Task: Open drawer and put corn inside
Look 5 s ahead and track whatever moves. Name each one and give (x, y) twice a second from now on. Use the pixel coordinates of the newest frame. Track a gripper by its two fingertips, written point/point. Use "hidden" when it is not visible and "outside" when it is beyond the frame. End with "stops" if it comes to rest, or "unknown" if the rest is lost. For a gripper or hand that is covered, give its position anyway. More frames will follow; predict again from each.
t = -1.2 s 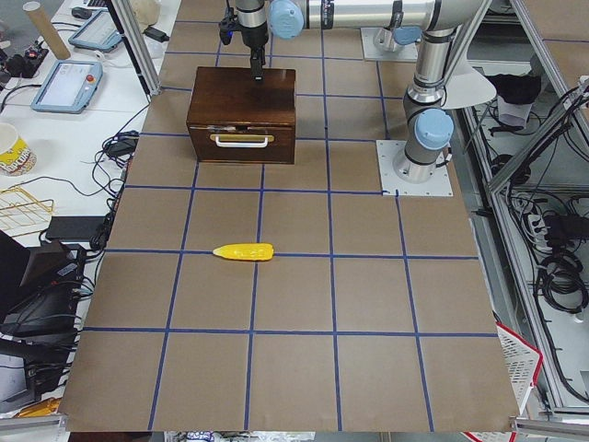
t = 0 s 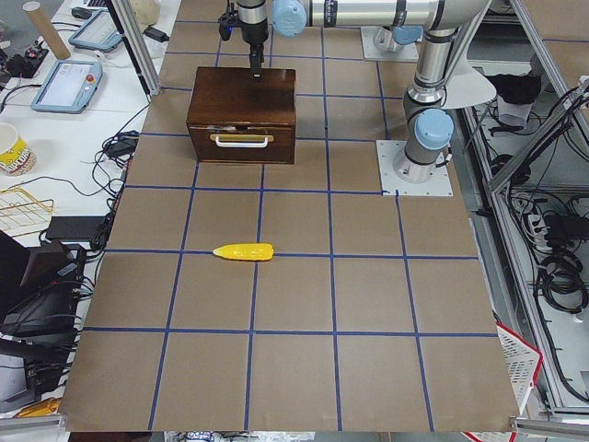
robot's left gripper: (258, 82)/(260, 64) (256, 82)/(258, 64) (254, 82)/(256, 64) (248, 87)/(248, 68) (237, 111)/(236, 89) (234, 153)/(236, 127) (235, 168)/(237, 142) (237, 167)/(238, 141) (241, 166)/(242, 141) (243, 167)/(244, 142) (243, 170)/(245, 145)

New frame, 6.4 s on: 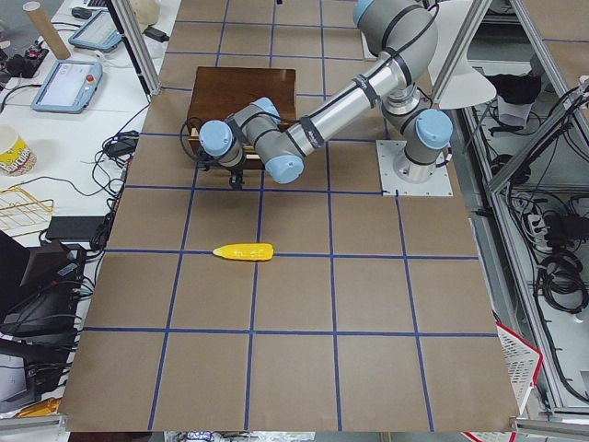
wooden drawer with white handle: (241, 145) (241, 149) (241, 154) stops
robot's left gripper: (242, 182)/(243, 157) (242, 188)/(245, 162) (243, 193)/(245, 167) (239, 199)/(243, 173) (236, 207)/(241, 181) (236, 207)/(241, 180) (232, 223)/(237, 195) (237, 243)/(238, 216) (241, 255)/(240, 229) (243, 258)/(242, 233) (246, 261)/(245, 238)

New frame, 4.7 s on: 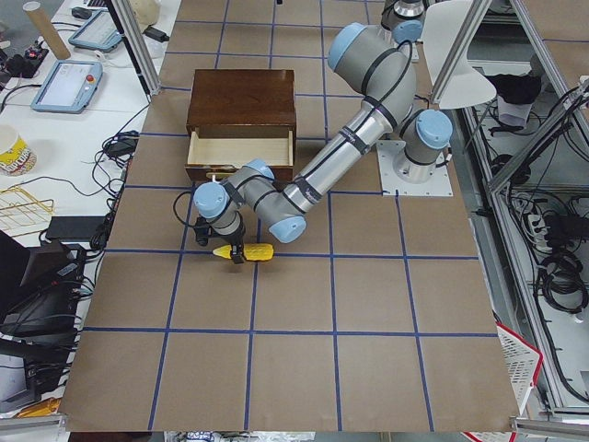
yellow corn cob: (245, 251) (245, 251) (237, 242) (230, 226) (228, 195) (227, 164) (226, 139) (226, 144) (227, 149) stops
robot's left gripper: (243, 258)/(243, 233) (247, 261)/(247, 245) (244, 255)/(244, 245) (231, 232)/(232, 223) (222, 184)/(223, 178) (221, 148)/(223, 142) (231, 143)/(231, 137) (235, 147)/(234, 141) (231, 153)/(230, 148) (229, 158)/(228, 142) (227, 156)/(226, 133)

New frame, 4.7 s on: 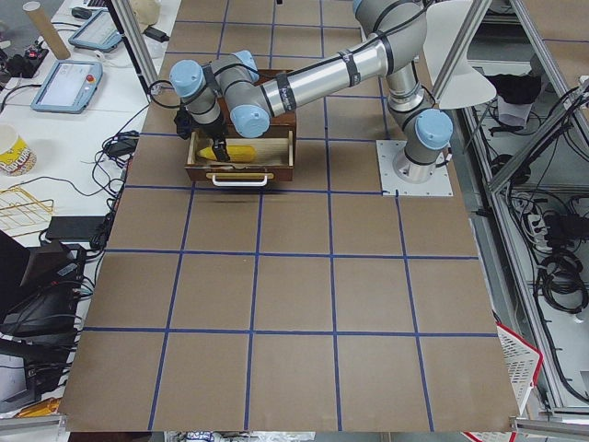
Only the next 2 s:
robot's left gripper: (228, 159)/(227, 136) (224, 150)/(225, 127) (221, 106)/(226, 85) (240, 82)/(245, 63) (254, 82)/(257, 63)

